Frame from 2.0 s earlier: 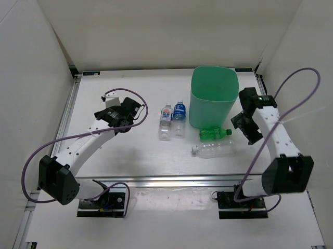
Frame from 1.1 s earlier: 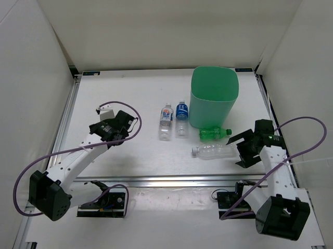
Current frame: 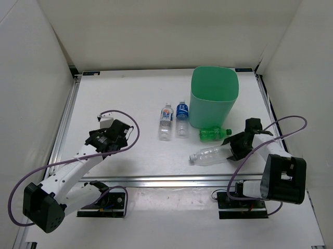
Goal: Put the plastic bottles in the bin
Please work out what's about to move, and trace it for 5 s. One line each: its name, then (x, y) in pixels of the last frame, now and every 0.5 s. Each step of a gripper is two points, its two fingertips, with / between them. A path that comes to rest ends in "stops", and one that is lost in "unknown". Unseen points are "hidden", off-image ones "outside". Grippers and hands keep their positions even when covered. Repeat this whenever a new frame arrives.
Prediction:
clear unlabeled bottle: (211, 155) (219, 148) (237, 83) (225, 79) (220, 89) (217, 94) stops
green bottle: (215, 134) (215, 134) (215, 134) (215, 134) (215, 134) (215, 134) (215, 134) (214, 134) (214, 135) (221, 134) (222, 139)
robot's left gripper: (100, 146)/(118, 141) (100, 148)/(118, 143) (102, 146)/(120, 141) (104, 143)/(122, 139) (106, 143)/(124, 139) (108, 144)/(125, 140) (107, 146)/(125, 142) (104, 148)/(122, 144) stops
robot's right gripper: (223, 146)/(228, 157) (233, 136)/(238, 149) (256, 63)/(264, 76) (229, 54)/(248, 65) (262, 114)/(266, 134) (238, 129)/(239, 147) (234, 121)/(236, 135) (225, 122)/(229, 133) (227, 131)/(229, 135) (236, 127)/(238, 132) (238, 130)/(240, 135)

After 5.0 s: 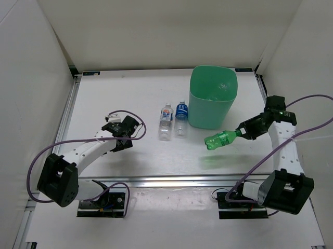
green bottle: (222, 139) (227, 106) (214, 95) (208, 99) (207, 101) (207, 101) (207, 101) (207, 101) hidden hidden hidden
clear bottle with white and orange label: (166, 122) (166, 122) (166, 122) (166, 122) (166, 122) (165, 124) (173, 100) (198, 46) (211, 99) stops
robot's left gripper: (105, 150)/(122, 146) (105, 151)/(122, 146) (109, 145)/(126, 141) (145, 115)/(162, 113) (156, 114)/(171, 113) (161, 125)/(174, 125) (150, 114)/(162, 111) (195, 50)/(210, 51) (191, 76)/(208, 80) (154, 92)/(170, 91) (165, 113)/(177, 111)
robot's right gripper: (238, 130)/(240, 135) (243, 95)/(246, 101) (234, 56)/(241, 69) (239, 63)/(251, 79) (242, 69)/(254, 85) (241, 70)/(253, 85) (239, 70)/(250, 86) (238, 72)/(250, 88) (240, 76)/(252, 92) stops

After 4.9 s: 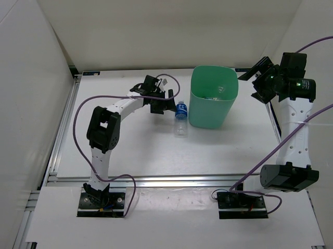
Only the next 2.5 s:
clear bottle with blue label: (181, 119) (181, 119) (182, 118) (175, 108) (193, 53) (212, 74)
robot's left gripper: (164, 113)/(177, 111) (173, 114)/(185, 111) (177, 117)/(185, 115) (167, 108)/(174, 105) (180, 42)/(188, 41) (202, 70)/(215, 73)
robot's right gripper: (240, 78)/(252, 94) (241, 79)/(254, 94) (243, 81)/(256, 96) (243, 81)/(256, 96) (241, 84)/(254, 99) (243, 85)/(256, 101)

